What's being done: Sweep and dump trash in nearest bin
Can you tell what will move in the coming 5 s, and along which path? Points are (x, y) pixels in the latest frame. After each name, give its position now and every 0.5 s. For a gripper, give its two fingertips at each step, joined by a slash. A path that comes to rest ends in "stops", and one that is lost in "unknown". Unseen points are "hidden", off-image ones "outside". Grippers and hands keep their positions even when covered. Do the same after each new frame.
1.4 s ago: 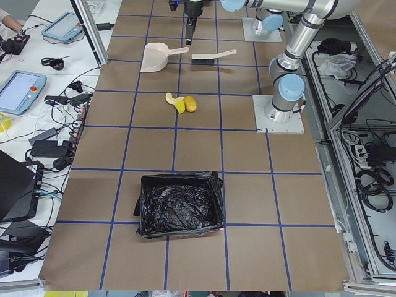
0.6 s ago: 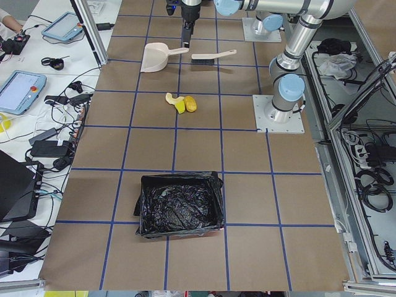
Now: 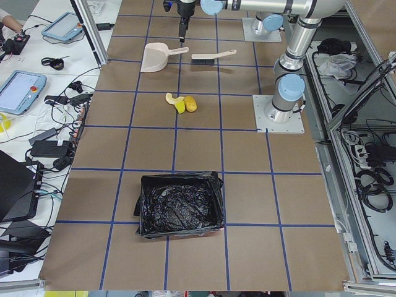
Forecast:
robot's left gripper: (182, 42)/(186, 31) (181, 41)/(184, 30) (176, 47)/(178, 36) (179, 51)/(180, 41) (183, 52)/(184, 42) (184, 54)/(185, 45) (186, 55)/(187, 49) (187, 52)/(187, 51) (187, 52)/(187, 49) (187, 54)/(188, 44) (187, 53)/(188, 46)
robot's right gripper: outside (223, 11)/(223, 3) (227, 15)/(228, 7) (228, 16)/(229, 8) (229, 23)/(230, 15) (228, 28)/(229, 20) (223, 37)/(225, 29) (224, 45)/(224, 37) (225, 48)/(225, 40) (226, 53)/(225, 45) (227, 55)/(226, 47)

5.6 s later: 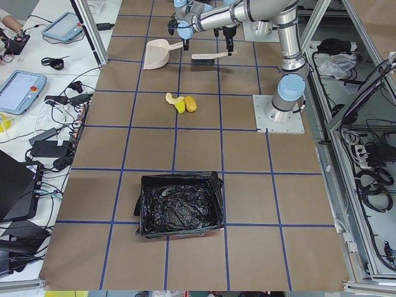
beige dustpan: (160, 53) (160, 53) (160, 53) (160, 54) (160, 54) (160, 53) (156, 52) (148, 55) (146, 68) (144, 82) (162, 103)
beige hand brush with black bristles: (209, 58) (209, 58) (209, 58) (209, 58) (209, 58) (209, 58) (209, 56) (210, 53) hidden hidden (187, 43)
robot's left gripper: (188, 50)/(188, 48) (188, 49)/(188, 46) (188, 51)/(188, 41) (188, 52)/(188, 43) (188, 51)/(188, 43) (188, 49)/(188, 45) (187, 46)/(187, 42) (172, 48)/(173, 43) (161, 64)/(163, 59) (169, 84)/(174, 80) (181, 116)/(187, 112)
robot's right gripper: (229, 56)/(228, 49) (229, 56)/(228, 50) (230, 56)/(229, 52) (229, 56)/(229, 52) (229, 56)/(229, 53) (230, 56)/(229, 53) (230, 54)/(229, 51) (229, 49)/(229, 46) (221, 44)/(222, 42) (211, 41)/(212, 38) (206, 41)/(207, 38)

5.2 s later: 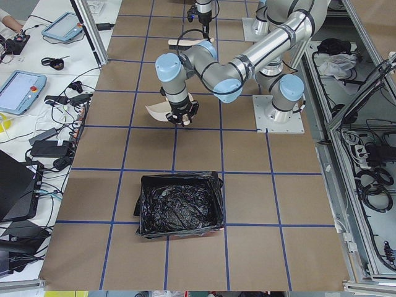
beige dustpan: (168, 110) (180, 120) (184, 127) (183, 130) stops
beige hand brush with black bristles: (187, 43) (186, 49) (191, 56) (200, 64) (202, 72) (202, 79) (200, 82) (197, 85) (195, 88) (193, 93) (191, 98)
robot's left gripper: (184, 125)/(190, 122) (187, 140)/(194, 138) (182, 150)/(190, 149) (180, 155)/(187, 154) stops
robot's right gripper: (206, 43)/(207, 40) (206, 48)/(206, 45) (207, 50)/(207, 48) (220, 61)/(220, 58) (225, 72)/(225, 69) (222, 79)/(222, 76) (217, 83)/(218, 80) (214, 87)/(215, 84) (215, 92)/(217, 89) (217, 96)/(218, 93) (213, 102)/(214, 99)

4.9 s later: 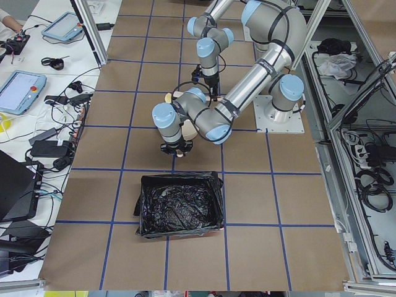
beige hand brush with black bristles: (191, 98) (193, 101) (194, 105) (190, 103) (180, 97) (171, 90) (176, 93) (182, 96) (188, 99) (177, 73) (168, 50)
robot's right gripper: (214, 102)/(215, 98) (211, 107)/(211, 103) (214, 105)/(212, 103) (213, 93)/(211, 91) (204, 81)/(204, 78) (194, 85)/(194, 83) (198, 97)/(197, 94) (206, 102)/(204, 100) (204, 95)/(203, 93) (192, 67)/(192, 65) (189, 43)/(189, 41)

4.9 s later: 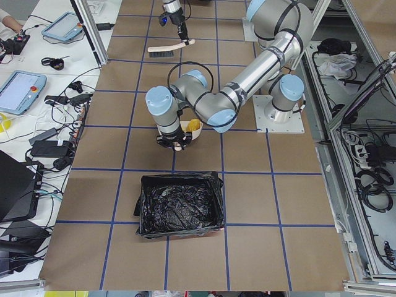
beige dustpan: (183, 131) (179, 124) (176, 117) (173, 109) (169, 107) (170, 113) (173, 120) (173, 135) (173, 149) (173, 164) (180, 185)
beige hand brush with black bristles: (166, 50) (178, 52) (190, 55) (202, 58) (205, 58) stops
curved croissant piece: hidden hidden hidden hidden (167, 106) (168, 112) (170, 119) (168, 133) (166, 147) (165, 161) (171, 181)
yellow sponge wedge: hidden hidden hidden hidden hidden (173, 113) (176, 119) (175, 133) (174, 148) (173, 162) (180, 183)
orange-brown bread roll: (193, 126) hidden hidden hidden (188, 95) (190, 100) (192, 106) (188, 119) (185, 131) (181, 144) (187, 164)
robot's left gripper: (175, 149)/(183, 148) (181, 148)/(189, 147) (183, 140)/(191, 138) (181, 130)/(188, 129) (179, 127)/(186, 125) (183, 130)/(190, 128) (187, 133)/(195, 130) (192, 140)/(200, 135) (200, 154)/(207, 148) (207, 175)/(212, 167) (215, 194)/(220, 185)
robot's right gripper: (187, 45)/(188, 43) (204, 48)/(205, 46) (217, 53)/(217, 50) (223, 56)/(223, 53) (227, 55)/(226, 52) stops

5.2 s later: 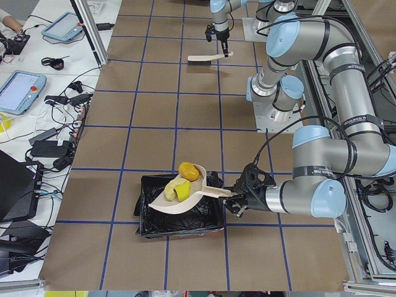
beige dustpan: (183, 192) (199, 205) (204, 207) (205, 203) (191, 183) (176, 155) (157, 121) (148, 97) (145, 80) (143, 64) (142, 55)
curved croissant piece: (173, 188) (188, 200) (184, 201) (179, 201) stops
yellow sponge wedge: (183, 191) (197, 202) hidden hidden (196, 220) stops
orange-brown bread roll: (189, 171) (203, 183) (203, 190) (202, 195) stops
robot's left gripper: (220, 199)/(224, 190) (236, 207)/(240, 198) (239, 207)/(244, 198) (235, 200)/(241, 192) (228, 181)/(233, 174) (197, 146)/(203, 139) (172, 110)/(178, 104) (157, 77)/(162, 71) (150, 55)/(154, 50) (153, 47)/(156, 42) (158, 45)/(161, 41)
robot's right gripper: (226, 57)/(226, 54) (226, 58)/(225, 54) (225, 58)/(225, 52) (218, 55)/(217, 47) (209, 47)/(209, 39) (196, 33)/(196, 24) (190, 4)/outside outside stops

